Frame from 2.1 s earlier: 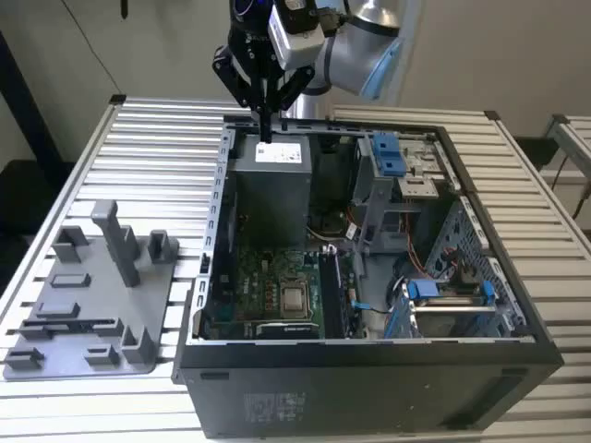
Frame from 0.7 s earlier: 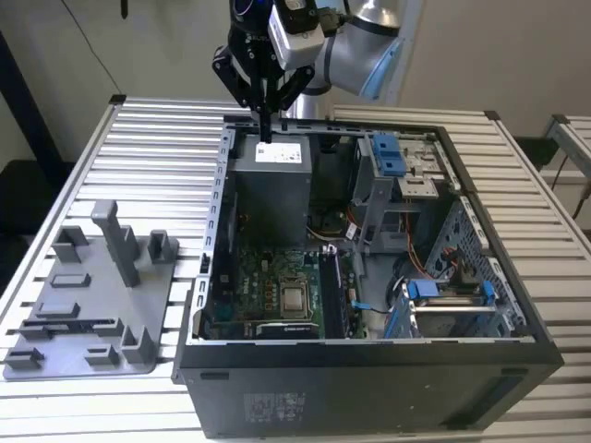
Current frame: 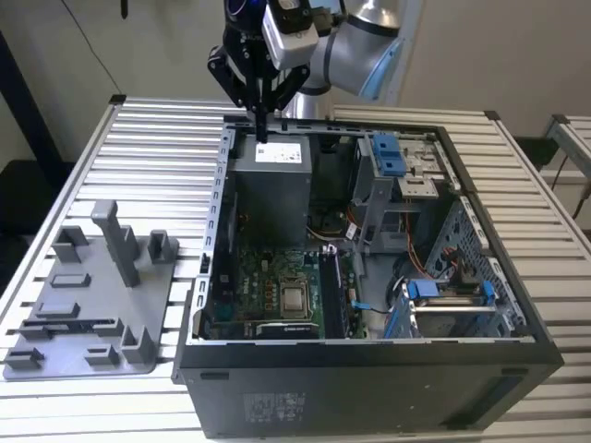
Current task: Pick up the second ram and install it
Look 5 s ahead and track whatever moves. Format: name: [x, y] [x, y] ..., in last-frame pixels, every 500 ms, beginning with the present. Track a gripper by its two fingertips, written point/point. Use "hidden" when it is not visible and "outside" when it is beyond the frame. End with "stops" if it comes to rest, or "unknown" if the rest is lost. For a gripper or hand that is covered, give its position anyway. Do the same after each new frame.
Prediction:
black robot gripper: [259, 142]/[264, 142] [255, 142]/[260, 142] [249, 142]/[255, 142] [243, 143]/[248, 143] [234, 143]/[240, 143] [226, 143]/[232, 143] [218, 143]/[223, 143] [208, 143]/[213, 143] [198, 142]/[204, 142] [188, 142]/[194, 142] [178, 142]/[184, 142]

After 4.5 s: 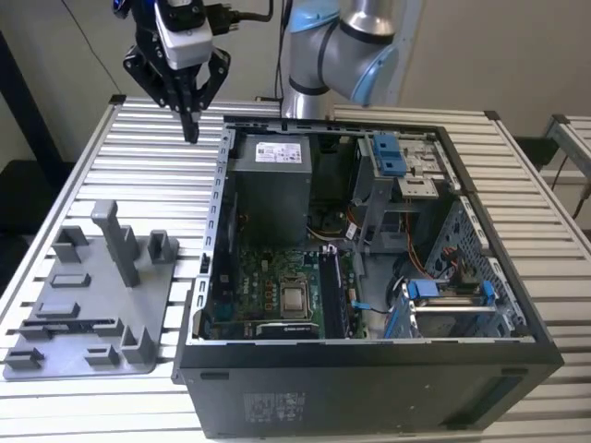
black robot gripper: [188, 142]/[194, 142] [178, 142]/[184, 142] [169, 141]/[174, 142] [162, 140]/[167, 141] [155, 140]/[161, 141] [148, 139]/[154, 140] [142, 139]/[147, 139] [131, 138]/[136, 139] [119, 138]/[124, 139] [107, 138]/[112, 139] [95, 138]/[100, 139]

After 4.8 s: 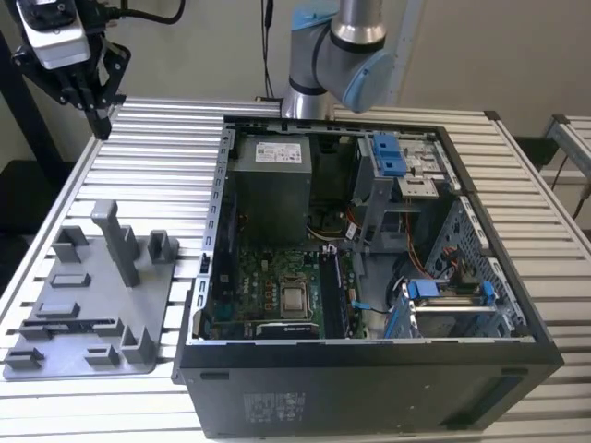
black robot gripper: [100, 138]/[105, 139] [87, 138]/[92, 139] [74, 138]/[80, 139] [62, 138]/[67, 139] [52, 138]/[57, 139] [49, 138]/[55, 139] [46, 142]/[51, 143] [40, 150]/[45, 151] [34, 159]/[39, 159] [28, 167]/[34, 168] [22, 175]/[28, 176]

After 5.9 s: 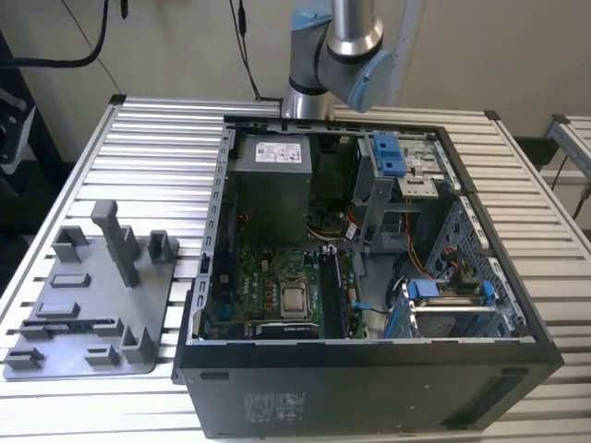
black robot gripper: [11, 194]/[17, 195] [7, 201]/[12, 202] [3, 208]/[8, 209] stops

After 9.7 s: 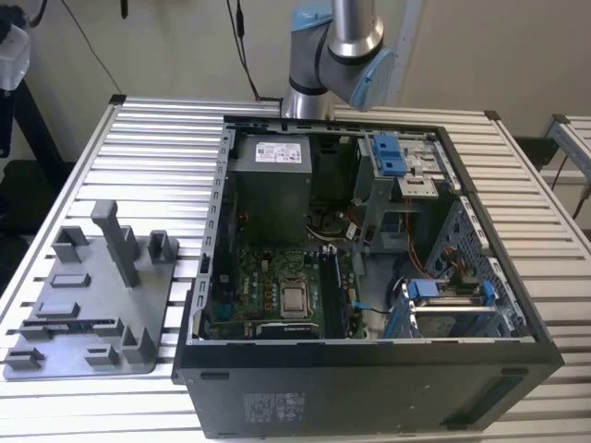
black robot gripper: [3, 211]/[7, 208] [3, 211]/[7, 208] [3, 211]/[6, 207] [4, 211]/[6, 207] [4, 211]/[6, 207] [4, 211]/[6, 207] [4, 211]/[6, 207] [3, 213]/[7, 205] [2, 215]/[8, 203] [1, 218]/[10, 199] [1, 220]/[12, 196]

